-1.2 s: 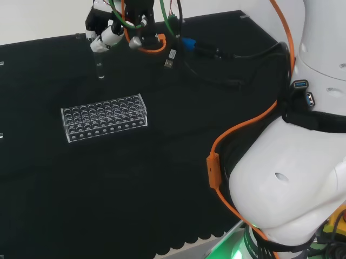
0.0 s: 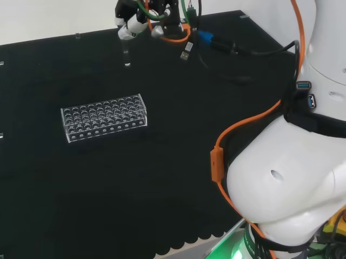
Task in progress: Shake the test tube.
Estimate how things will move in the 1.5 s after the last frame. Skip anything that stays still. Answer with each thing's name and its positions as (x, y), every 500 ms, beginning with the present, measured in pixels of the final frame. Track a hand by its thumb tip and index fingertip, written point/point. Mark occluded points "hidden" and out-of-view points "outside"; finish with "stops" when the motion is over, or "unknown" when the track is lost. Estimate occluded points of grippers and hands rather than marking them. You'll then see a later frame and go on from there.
clear test tube: (125, 47) (110, 47) (76, 52) (101, 46)
robot hand: (122, 35)/(120, 24) (108, 35)/(106, 24) (75, 39)/(71, 28) (100, 32)/(98, 22)

